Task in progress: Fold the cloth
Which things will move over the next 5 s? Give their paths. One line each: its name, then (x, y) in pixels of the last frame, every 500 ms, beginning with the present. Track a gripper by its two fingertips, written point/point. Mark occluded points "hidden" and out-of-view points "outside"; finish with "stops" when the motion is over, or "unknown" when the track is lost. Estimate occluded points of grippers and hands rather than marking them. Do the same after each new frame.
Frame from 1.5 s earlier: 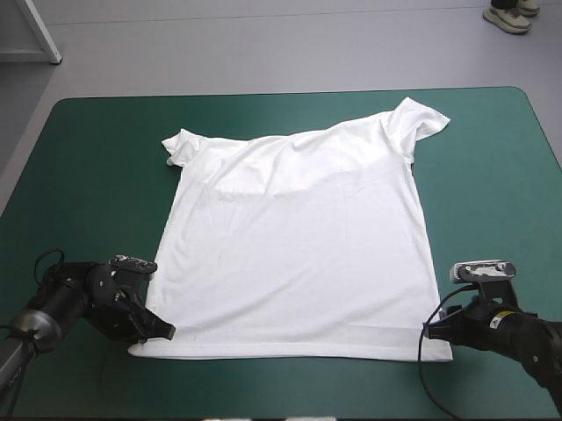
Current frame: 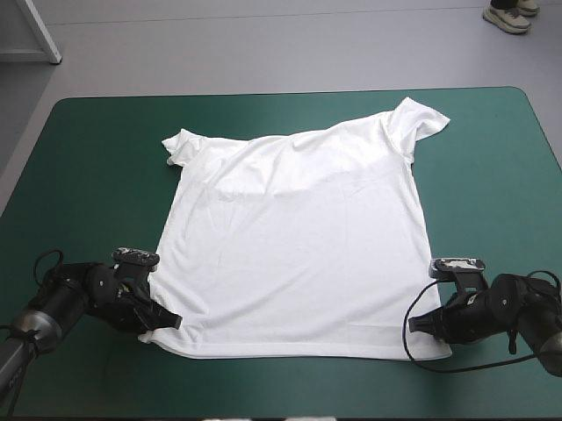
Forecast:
white T-shirt: (302, 240) (296, 177) (289, 114) (282, 112) (292, 144) (273, 18) (283, 68) (295, 126) (306, 183) (306, 205) (306, 225)
left gripper: (155, 327)/(150, 331) outside outside outside outside outside outside outside (145, 268)/(141, 271) (146, 304)/(142, 308) (148, 342)/(143, 345)
right gripper: (436, 331)/(442, 332) outside outside outside outside outside outside outside (463, 252)/(467, 251) (465, 284)/(470, 284) (468, 317)/(473, 317)

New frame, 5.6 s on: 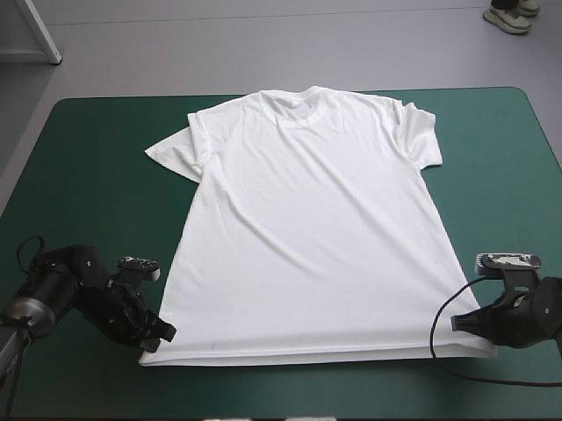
white T-shirt: (312, 229) (314, 237) (314, 237) (314, 237) (314, 237) (316, 237) (316, 237) (316, 237) (316, 237) (314, 229) (301, 185)
left gripper: (155, 342)/(149, 346) (170, 340)/(154, 340) (169, 224)/(149, 218) (198, 210)/(182, 209) (198, 214)/(190, 216) (200, 212)/(195, 215) (201, 211)/(197, 214) (201, 211)/(197, 214) (201, 211)/(196, 214) (194, 200)/(190, 203) (167, 134)/(163, 134)
right gripper: (479, 330)/(485, 331) (480, 334)/(502, 340) (499, 219)/(522, 210) (500, 183)/(523, 172) (489, 182)/(511, 173) (458, 191)/(481, 184) (432, 195)/(454, 194) (415, 196)/(433, 201) (421, 202)/(427, 203) (422, 191)/(427, 193) (428, 129)/(432, 128)

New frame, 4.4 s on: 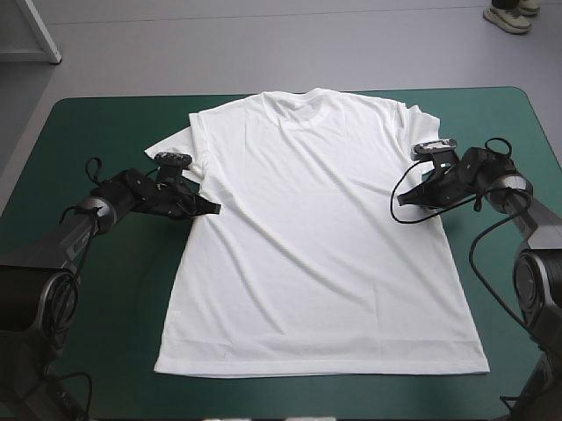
white T-shirt: (316, 237) (303, 192) (290, 147) (278, 116) (276, 119) (286, 123) (298, 187) (303, 223) (314, 238) stops
left gripper: (198, 211)/(194, 214) (171, 145)/(167, 145) (144, 79)/(140, 76) (101, 38)/(96, 34) (95, 40)/(90, 36) (137, 82)/(132, 79) (151, 189)/(147, 186) (155, 250)/(151, 249) (150, 296)/(147, 293) (149, 297)/(146, 295) (156, 262)/(150, 263)
right gripper: (421, 202)/(426, 203) (427, 139)/(432, 139) (433, 77)/(437, 75) (457, 35)/(462, 32) (460, 37)/(465, 33) (438, 81)/(442, 79) (447, 189)/(451, 187) (451, 260)/(456, 258) (458, 308)/(463, 308) (451, 319)/(470, 321) (456, 282)/(475, 278)

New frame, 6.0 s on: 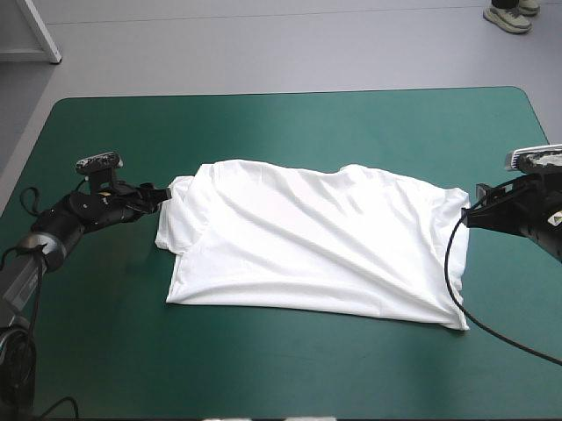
left gripper: (168, 192)/(157, 201) (181, 188)/(173, 202) (181, 188)/(177, 194) (191, 189)/(188, 193) (231, 202)/(225, 205) (243, 217)/(224, 220) (215, 183)/(197, 188) (202, 193)/(184, 198) (200, 235)/(183, 240) (198, 277)/(181, 281) (195, 295)/(181, 298)
right gripper: (466, 210)/(485, 192) (466, 210)/(483, 192) (465, 212)/(484, 194) (465, 212)/(484, 194) (465, 212)/(483, 194) (466, 214)/(483, 195) (475, 216)/(493, 199) (475, 228)/(494, 212) (470, 247)/(490, 233) (464, 266)/(485, 254) (458, 281)/(479, 273)

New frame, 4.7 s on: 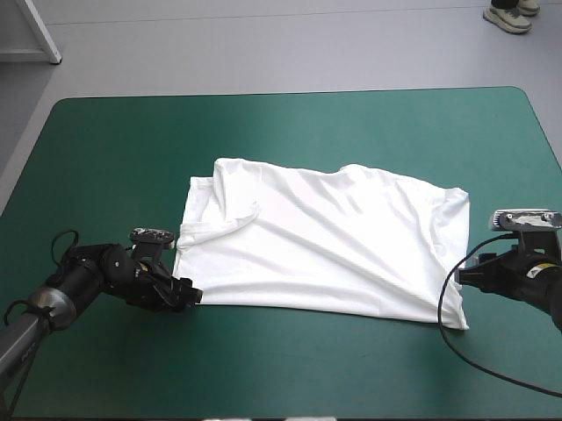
white T-shirt: (321, 242) (321, 242) (321, 242) (321, 242) (320, 242) (320, 243) (320, 243) (322, 230) (323, 221) stops
left gripper: (197, 295)/(180, 298) (194, 294)/(181, 297) (191, 294)/(182, 296) (188, 294)/(184, 296) (186, 293)/(182, 295) (173, 286)/(168, 286) (156, 256)/(151, 253) (180, 213)/(176, 210) (197, 185)/(193, 182) (205, 180)/(195, 175) (213, 174)/(195, 167)
right gripper: (462, 275)/(483, 262) (456, 286)/(477, 280) (450, 298)/(471, 298) (443, 310)/(465, 316) (447, 317)/(464, 318) (459, 313)/(464, 314) (466, 289)/(471, 288) (462, 240)/(467, 240) (455, 208)/(460, 208) (445, 190)/(456, 193) (443, 166)/(465, 170)

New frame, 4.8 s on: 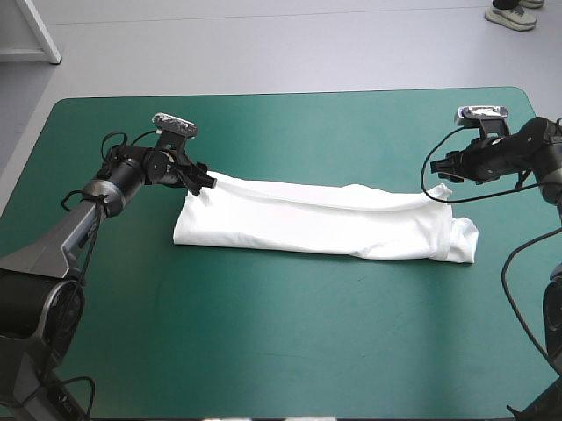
left gripper: (211, 178)/(193, 171) (217, 168)/(198, 162) (256, 189)/(244, 186) (297, 212)/(291, 210) (306, 220)/(302, 218) (306, 223)/(302, 223) stops
right gripper: (440, 173)/(460, 178) (448, 156)/(470, 159) (462, 184)/(482, 187) (477, 212)/(494, 215) (471, 217)/(486, 223) (459, 214)/(472, 226) (441, 224)/(449, 237) (435, 224)/(439, 230) (411, 207)/(414, 211) (415, 215)/(421, 219) (422, 223)/(440, 226)

